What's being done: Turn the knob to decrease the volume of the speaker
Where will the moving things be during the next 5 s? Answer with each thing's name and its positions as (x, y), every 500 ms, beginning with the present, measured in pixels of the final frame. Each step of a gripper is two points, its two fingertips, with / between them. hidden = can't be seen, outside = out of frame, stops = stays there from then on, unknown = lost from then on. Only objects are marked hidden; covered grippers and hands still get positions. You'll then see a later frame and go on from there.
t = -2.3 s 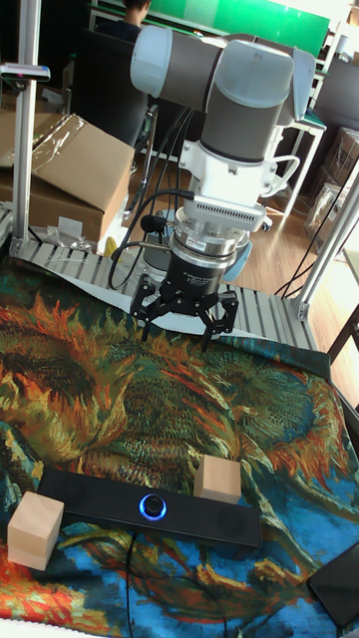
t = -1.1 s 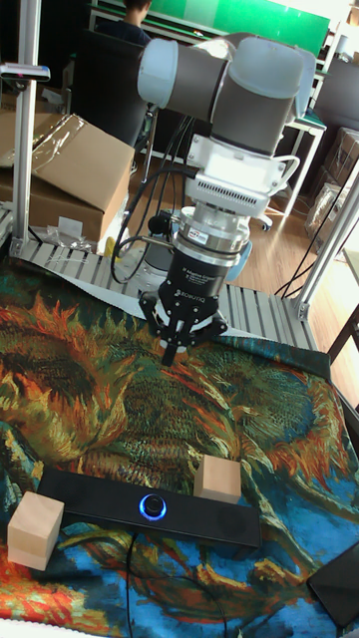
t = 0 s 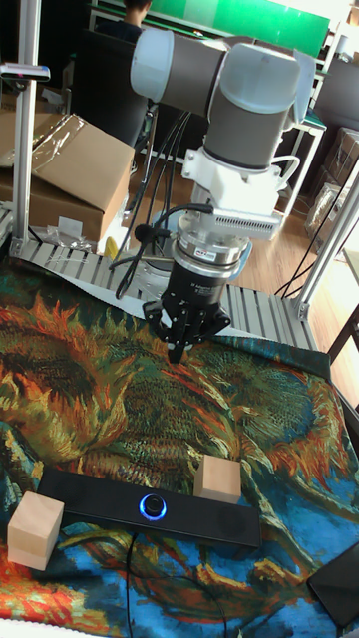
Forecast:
black two-finger gripper: (172, 362)/(177, 362) (167, 370)/(175, 370) (163, 374)/(181, 374) (163, 379)/(195, 378) (174, 389)/(192, 390) (175, 394)/(195, 394) (165, 398)/(187, 397) (159, 405)/(183, 404) (155, 430)/(181, 429) (151, 456)/(180, 454) (153, 478)/(182, 474)

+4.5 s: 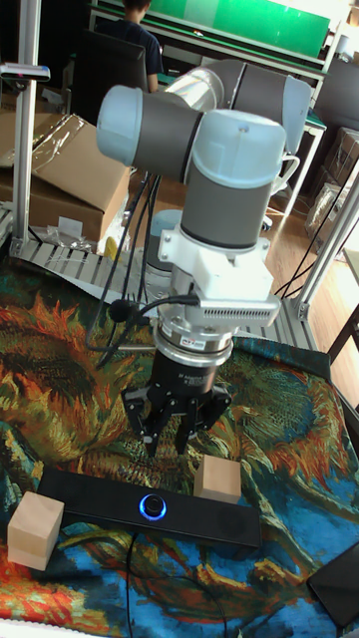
black two-finger gripper: (151, 456)/(180, 454) (153, 478)/(182, 474) (153, 488)/(182, 484) (151, 491)/(180, 486) (148, 494)/(176, 488) (141, 499)/(171, 493) (138, 503)/(169, 497) (139, 508)/(171, 501) (139, 512)/(172, 505) (141, 510)/(168, 504) (143, 509)/(163, 504)

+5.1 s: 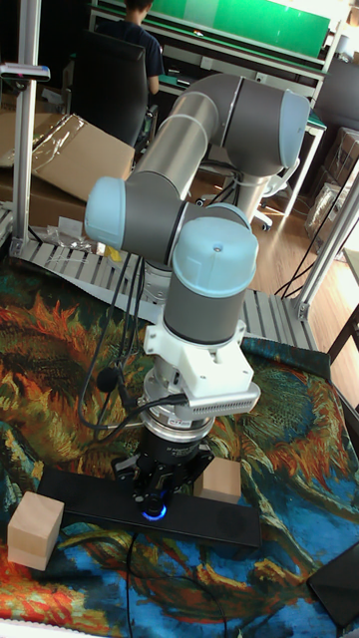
black soundbar speaker: (151, 511) (150, 510) (149, 509) (148, 507) (146, 505) (150, 500) (148, 501) (146, 502) (146, 504) (147, 507) (147, 510)
black volume knob with blue ring: (153, 505) (152, 504) (150, 503) (149, 501) (148, 498) (152, 493) (150, 495) (147, 496) (147, 498) (148, 501) (149, 504)
black two-finger gripper: (144, 508)/(163, 503) (142, 507)/(161, 502) (141, 506)/(160, 501) (141, 506)/(158, 497) (140, 505)/(155, 492) (146, 501)/(158, 487) (146, 502)/(155, 487) (146, 504)/(150, 488) (146, 507)/(149, 488) (147, 510)/(149, 487) (148, 513)/(149, 487)

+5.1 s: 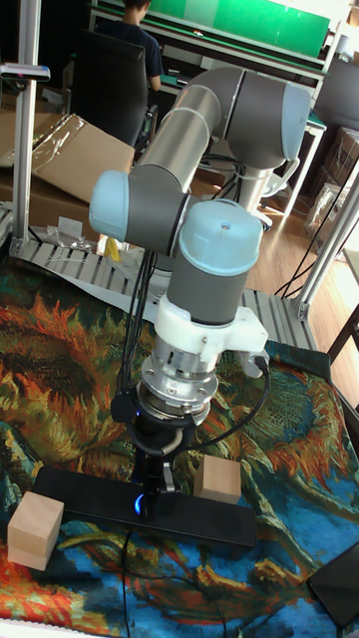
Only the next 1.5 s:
black two-finger gripper: (148, 514)/(149, 487) (143, 496)/(148, 472) (137, 474)/(148, 454) (134, 460)/(148, 443)

